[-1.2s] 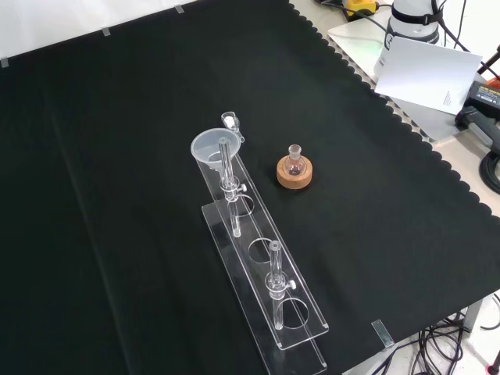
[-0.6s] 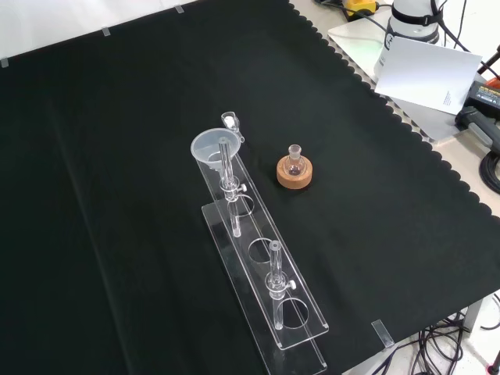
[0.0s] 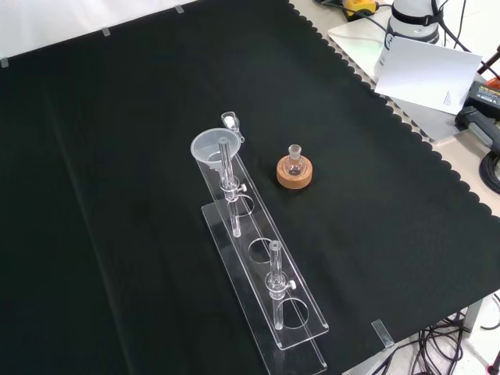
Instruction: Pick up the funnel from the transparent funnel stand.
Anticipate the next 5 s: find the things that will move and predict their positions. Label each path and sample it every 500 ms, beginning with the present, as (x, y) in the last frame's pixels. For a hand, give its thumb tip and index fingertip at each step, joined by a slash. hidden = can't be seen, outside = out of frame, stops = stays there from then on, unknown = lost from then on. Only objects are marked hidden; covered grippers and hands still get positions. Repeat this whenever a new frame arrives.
five-fingered robot hand: outside outside (305, 37)/(205, 31) (304, 39)/(203, 33) (302, 42)/(199, 36) (289, 79)/(190, 80) (280, 114)/(185, 120) (277, 126)/(184, 135) (273, 135)/(181, 145) (268, 143)/(178, 156) (264, 149)/(175, 162)

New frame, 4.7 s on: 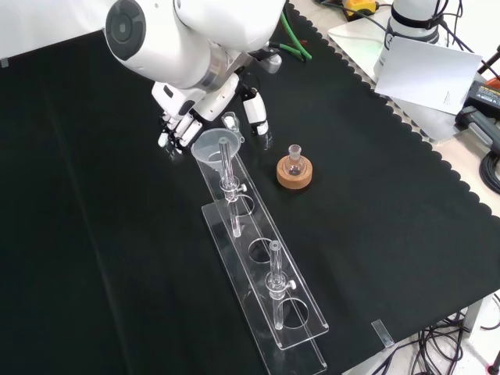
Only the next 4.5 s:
translucent plastic funnel: (216, 152) (216, 152) (216, 152) (216, 152) (215, 152) (217, 143) (218, 132) (217, 115) (215, 98) (216, 87)
five-fingered robot hand: (266, 147)/(177, 160) (262, 150)/(173, 163) (259, 152)/(173, 165) (256, 153)/(175, 167) (251, 155)/(178, 168) (249, 151)/(184, 157) (253, 140)/(187, 143) (253, 124)/(184, 124) (251, 107)/(180, 107) (253, 98)/(181, 91)

